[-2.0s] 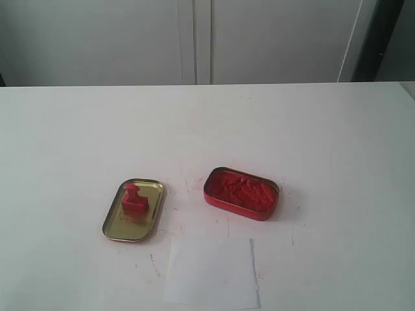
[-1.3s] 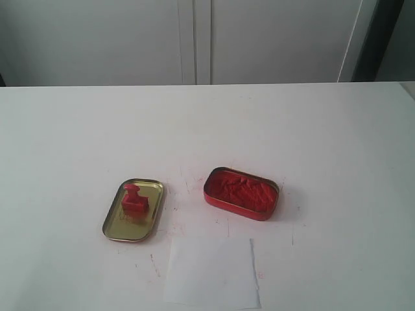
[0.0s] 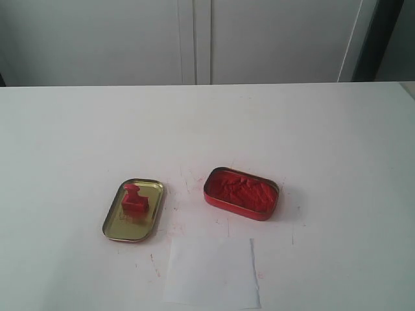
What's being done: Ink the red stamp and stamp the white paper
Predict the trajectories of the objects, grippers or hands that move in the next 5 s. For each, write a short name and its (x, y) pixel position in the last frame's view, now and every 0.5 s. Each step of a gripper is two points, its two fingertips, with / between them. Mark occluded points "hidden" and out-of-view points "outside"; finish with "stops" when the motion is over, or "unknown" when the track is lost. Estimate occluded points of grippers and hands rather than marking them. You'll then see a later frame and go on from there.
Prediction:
robot's left gripper: outside outside outside outside (41, 161)/(43, 161) (114, 163)/(116, 164) (126, 164)/(126, 165) (135, 183)/(135, 185) (135, 183)/(128, 198) (138, 191)/(132, 206) (137, 194)/(134, 202)

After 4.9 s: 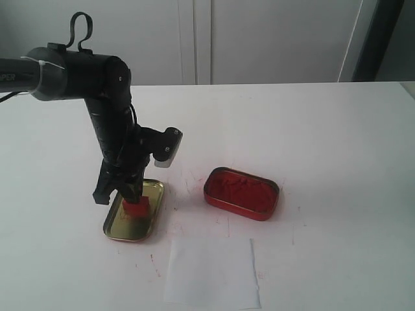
red stamp: (136, 202) (135, 183) (170, 165) (211, 165) (230, 178) (233, 184) (233, 185) (233, 185) (233, 185) (235, 181) (235, 176)
robot's left gripper: (137, 194)/(134, 202) (137, 182)/(134, 190) (169, 161)/(168, 171) (209, 159)/(209, 168) (233, 175)/(234, 184) (234, 180)/(234, 188) (236, 186)/(236, 194) (235, 190)/(235, 198) (235, 184)/(236, 193) (235, 178)/(235, 187) (238, 174)/(238, 183)

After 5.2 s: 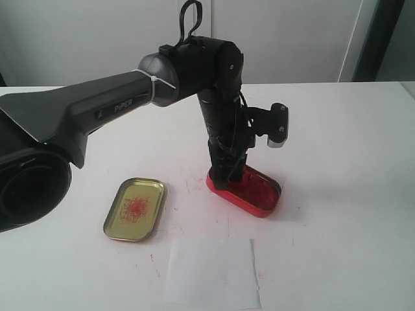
red stamp: (235, 174) (235, 174) (235, 172) (234, 163) (207, 185) (206, 231) (214, 246) (217, 254) (217, 256) stops
robot's left gripper: (239, 172)/(239, 181) (239, 172)/(239, 181) (237, 170)/(238, 179) (235, 159)/(237, 168) (209, 179)/(212, 188) (204, 231)/(207, 243) (213, 243)/(217, 255) (216, 250)/(220, 261) (216, 253)/(220, 265) (215, 263)/(220, 274) (216, 265)/(220, 276)

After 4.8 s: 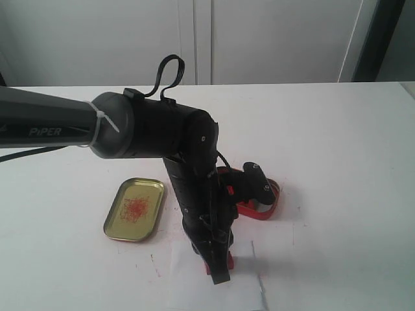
red stamp: (219, 259) (219, 259) (219, 259) (219, 259) (219, 259) (219, 259) (216, 257) (214, 248) (220, 244) (222, 255) (221, 260)
white paper sheet: (213, 275) (213, 275) (213, 275) (213, 275) (213, 275) (213, 275) (211, 275) (209, 267) (219, 266) (222, 274) (222, 279)
robot's left gripper: (216, 265)/(220, 276) (214, 263)/(218, 274) (214, 263)/(218, 274) (214, 263)/(218, 274) (214, 263)/(218, 274) (214, 261)/(218, 273) (215, 254)/(219, 266) (213, 242)/(217, 253) (218, 241)/(224, 252) (222, 254)/(227, 264) (221, 259)/(227, 269)

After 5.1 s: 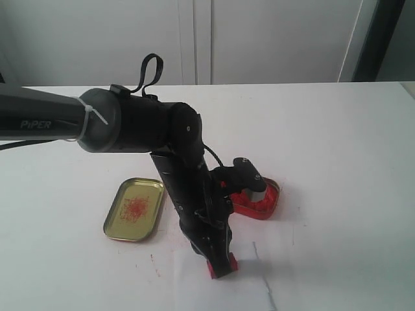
red stamp: (220, 261) (217, 241) (208, 218) (204, 185) (200, 198) (199, 215) (198, 221) (196, 223) (194, 222) (192, 221) (191, 220)
robot's left gripper: (221, 258)/(226, 268) (218, 242)/(224, 251) (207, 215)/(213, 223) (202, 181)/(209, 184) (197, 197)/(203, 197) (196, 217)/(202, 217) (196, 225)/(202, 224) (193, 225)/(205, 223) (186, 214)/(199, 215) (183, 199)/(196, 202) (183, 192)/(189, 194)

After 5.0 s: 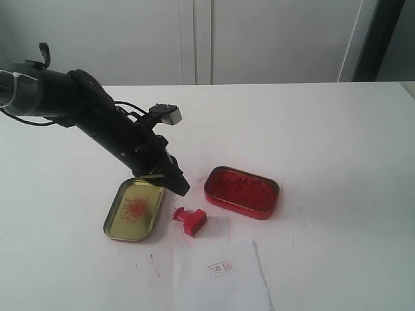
robot's left gripper: (183, 192)/(189, 194) (173, 191)/(174, 192) (132, 174)/(134, 174) (80, 170)/(82, 170) (45, 178)/(48, 178) (21, 171)/(24, 171) outside outside outside outside outside

